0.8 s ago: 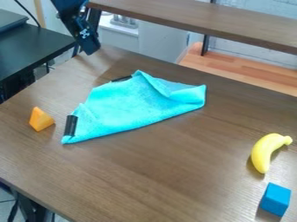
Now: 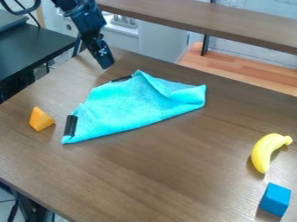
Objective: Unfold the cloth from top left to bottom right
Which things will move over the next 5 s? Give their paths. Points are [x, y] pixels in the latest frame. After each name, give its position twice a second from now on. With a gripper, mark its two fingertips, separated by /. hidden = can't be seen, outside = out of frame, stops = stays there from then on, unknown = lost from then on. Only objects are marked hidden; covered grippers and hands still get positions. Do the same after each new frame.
turquoise cloth: [131, 106] [131, 106] [131, 106] [131, 106] [132, 104] [132, 101] [131, 101] [131, 98] [136, 107] [139, 114] [141, 121]
black robot gripper: [108, 67]/[109, 63] [118, 69]/[116, 66] [122, 75]/[120, 72] [122, 82]/[122, 77] [123, 81]/[124, 77] [125, 80]/[125, 77] [123, 80]/[123, 77] [123, 69]/[123, 67] [153, 109]/[151, 104] [153, 115]/[152, 110] [153, 121]/[152, 115]

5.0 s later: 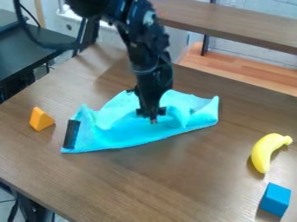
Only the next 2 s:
turquoise cloth: [141, 121] [141, 125] [146, 136] [148, 138] [149, 139]
black robot gripper: [153, 121]/[152, 115] [165, 138]/[162, 133] [170, 155]/[166, 151] [193, 153]/[189, 148] [207, 151]/[203, 147]

